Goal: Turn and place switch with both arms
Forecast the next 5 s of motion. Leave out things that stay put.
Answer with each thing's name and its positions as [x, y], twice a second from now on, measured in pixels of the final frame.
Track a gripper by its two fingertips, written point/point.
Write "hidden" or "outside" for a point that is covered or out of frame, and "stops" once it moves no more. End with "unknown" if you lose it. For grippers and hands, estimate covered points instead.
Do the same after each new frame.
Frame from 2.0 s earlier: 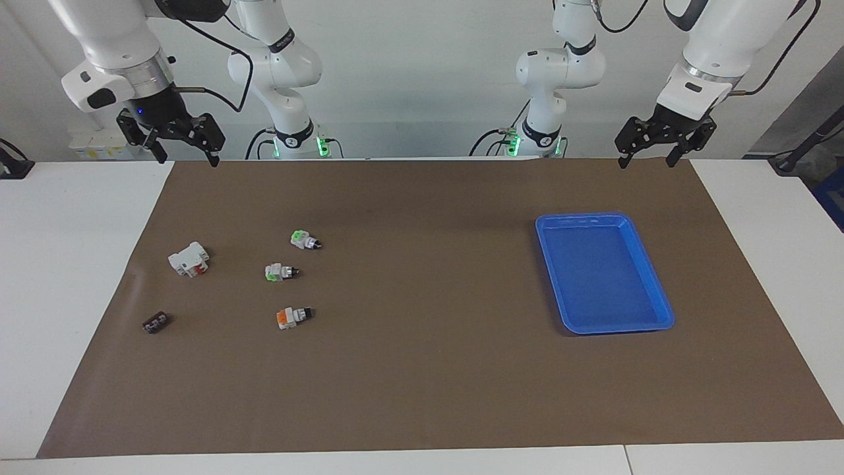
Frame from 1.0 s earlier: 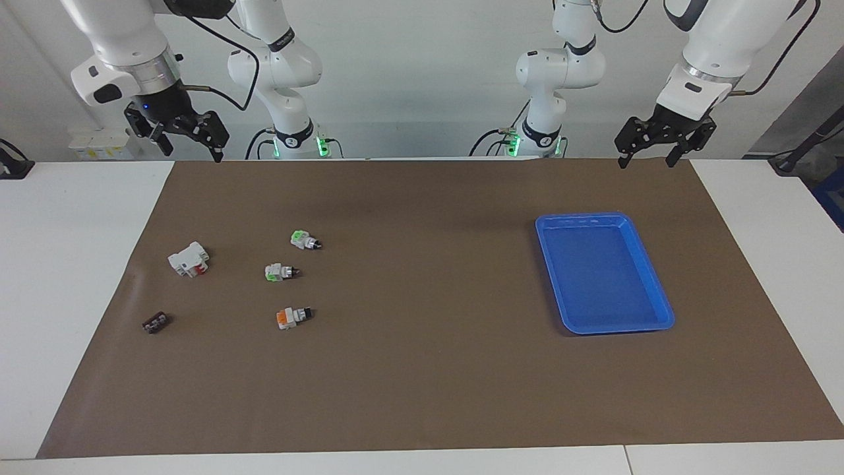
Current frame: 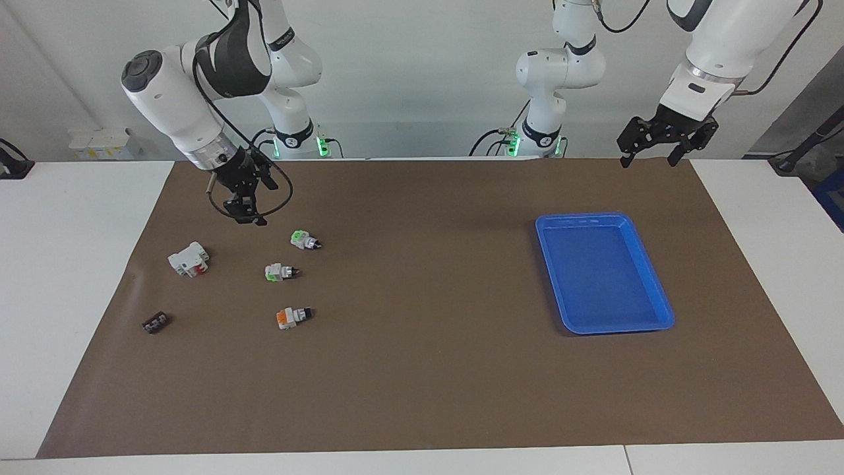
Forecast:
green and white rotary switch: [306, 240] [306, 240] [306, 240] [306, 240] [305, 237] [315, 222] [346, 171] [387, 165] [457, 165] [497, 150] [510, 154]
robot's left gripper: [626, 164]/[670, 163] [626, 164]/[670, 162] [626, 164]/[670, 162] [626, 164]/[670, 162] [626, 164]/[670, 162] [626, 164]/[670, 162] [626, 164]/[670, 162] [626, 164]/[670, 162] [626, 164]/[670, 162] [609, 153]/[650, 152] [577, 144]/[604, 138]
robot's right gripper: [274, 191]/[264, 224] [290, 222]/[279, 255] [304, 222]/[298, 253] [305, 223]/[300, 253] [304, 234]/[303, 247] [317, 220]/[316, 235] [345, 171]/[345, 187] [391, 167]/[391, 183] [465, 167]/[465, 181] [499, 152]/[499, 167] [512, 156]/[512, 172]

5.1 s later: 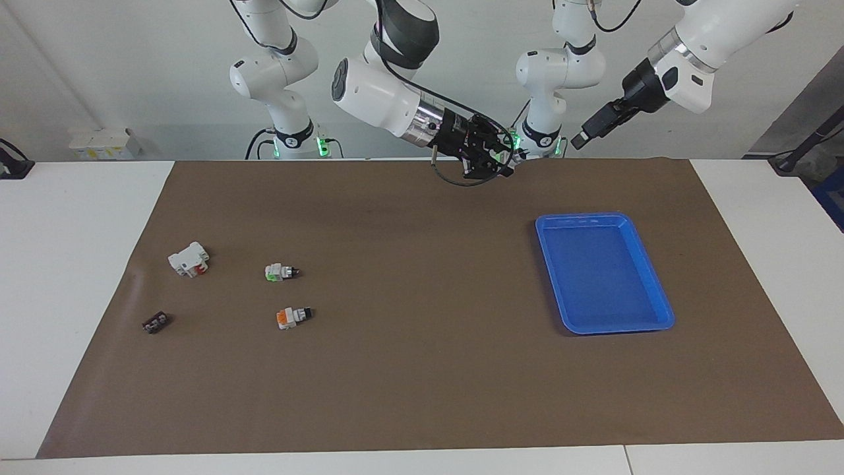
robot's left gripper: [577, 145]/[599, 134] [581, 157]/[577, 127] [576, 164]/[554, 127] [567, 174]/[540, 137] [559, 165]/[534, 130] [539, 152]/[528, 133] [539, 148]/[528, 130] [543, 163]/[531, 146] [538, 159]/[528, 144] [533, 156]/[523, 141] [532, 155]/[526, 144]

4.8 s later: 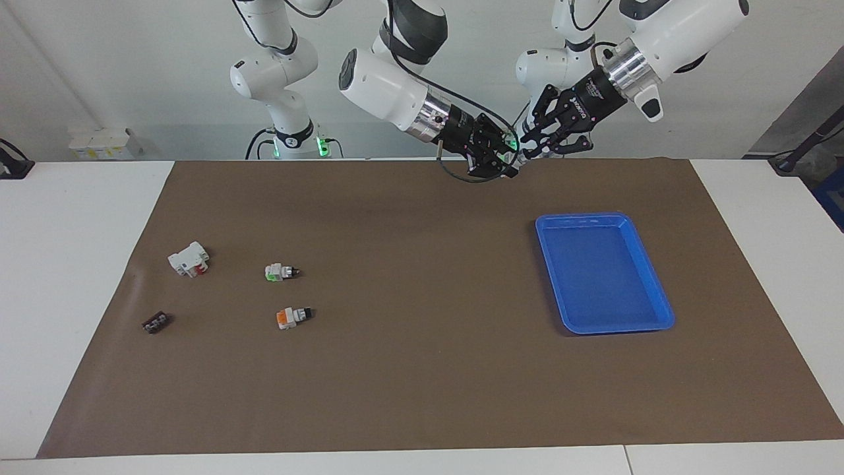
green and white rotary switch: [517, 157] [518, 156] [518, 156] [518, 156] [518, 157] [518, 160] [518, 161] [520, 160] [531, 167] [554, 181] [574, 214]
robot's left gripper: [532, 155]/[524, 142] [532, 155]/[528, 149] [531, 154]/[529, 150] [530, 152]/[531, 150] [530, 151]/[532, 151] [530, 153]/[533, 154] [530, 155]/[533, 157] [531, 153]/[535, 155] [541, 156]/[545, 158] [565, 169]/[570, 171] [584, 208]/[588, 210]
robot's right gripper: [518, 159]/[517, 174] [518, 158]/[518, 173] [518, 157]/[518, 173] [519, 157]/[519, 172] [519, 157]/[519, 172] [520, 158]/[519, 174] [519, 160]/[519, 175] [521, 158]/[521, 173] [515, 150]/[515, 174] [491, 143]/[499, 166] [431, 158]/[451, 169]

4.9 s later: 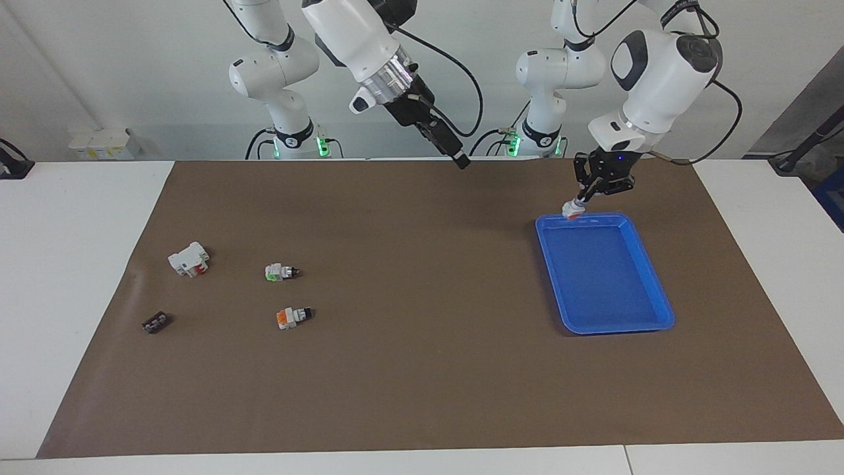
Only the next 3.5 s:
green and white rotary switch: [574, 207] [574, 240] stops
robot's left gripper: [582, 199]/[586, 201] [580, 234]/[584, 236] [572, 230]/[593, 240] [586, 203]/[624, 214] [619, 186]/[664, 192] [628, 171]/[675, 176] [624, 164]/[668, 164] [633, 162]/[679, 162]
robot's right gripper: [447, 154]/[465, 167] [350, 170]/[379, 175] [251, 180]/[293, 182] [203, 172]/[248, 178] [189, 168]/[236, 173] stops

